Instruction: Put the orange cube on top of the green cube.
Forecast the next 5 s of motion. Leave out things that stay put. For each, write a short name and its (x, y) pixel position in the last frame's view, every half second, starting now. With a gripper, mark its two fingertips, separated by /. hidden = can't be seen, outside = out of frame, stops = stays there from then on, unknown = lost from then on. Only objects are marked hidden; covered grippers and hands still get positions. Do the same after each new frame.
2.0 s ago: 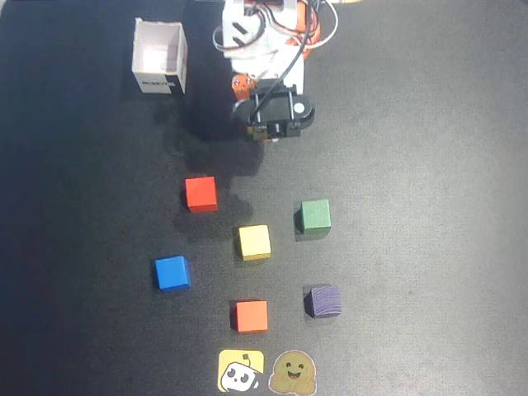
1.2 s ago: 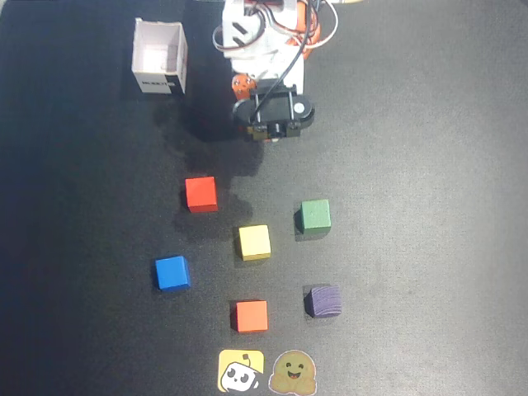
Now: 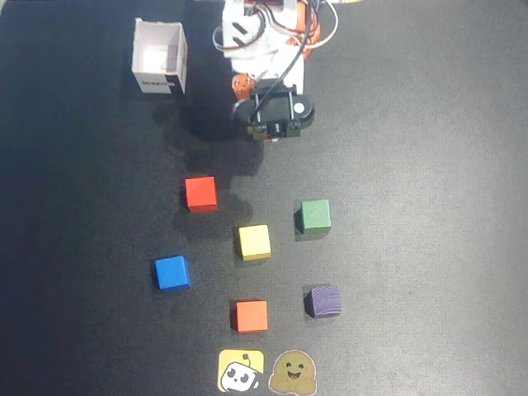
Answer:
gripper: (269, 140)/(268, 140) (269, 140)/(268, 140) (269, 140)/(268, 140) (269, 140)/(268, 140) (269, 140)/(268, 140) (269, 140)/(268, 140) (269, 140)/(268, 140) (269, 140)/(268, 140) (269, 140)/(268, 140) (267, 143)/(252, 142) (264, 170)/(247, 169)

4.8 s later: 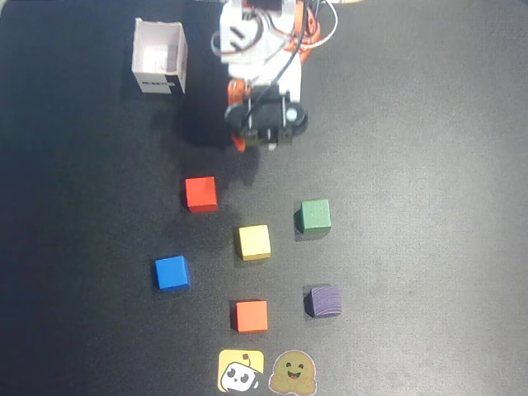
orange cube: (252, 316) (252, 316) (252, 316) (252, 316) (252, 316) (252, 316) (252, 316) (254, 316) (260, 308) (271, 266) (285, 232)
gripper: (266, 149)/(249, 148) (259, 216)/(238, 215) (259, 270)/(228, 266) (269, 304)/(237, 302) (270, 319)/(238, 320) (270, 318)/(238, 320) (270, 317)/(241, 319) (270, 320)/(248, 321) (270, 318)/(252, 319) (269, 286)/(250, 285) (310, 239)/(291, 239)

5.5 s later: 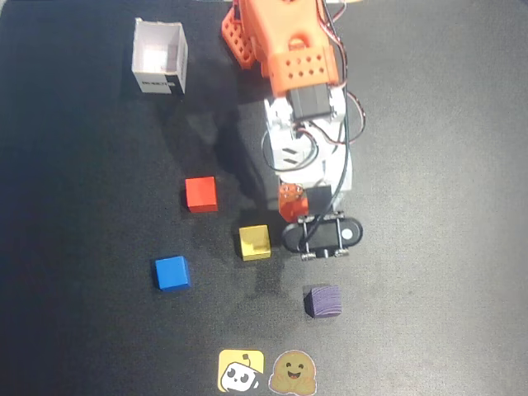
orange cube: (303, 206) (310, 201) (316, 205) stops
gripper: (321, 218)/(303, 219) (327, 211)/(309, 212) (332, 210)/(313, 211) (331, 210)/(312, 211) (331, 210)/(311, 211) (332, 211)/(299, 212) (336, 212)/(302, 214) (288, 187)/(285, 187) (273, 157)/(273, 157) (267, 140)/(267, 140) (267, 140)/(267, 140)

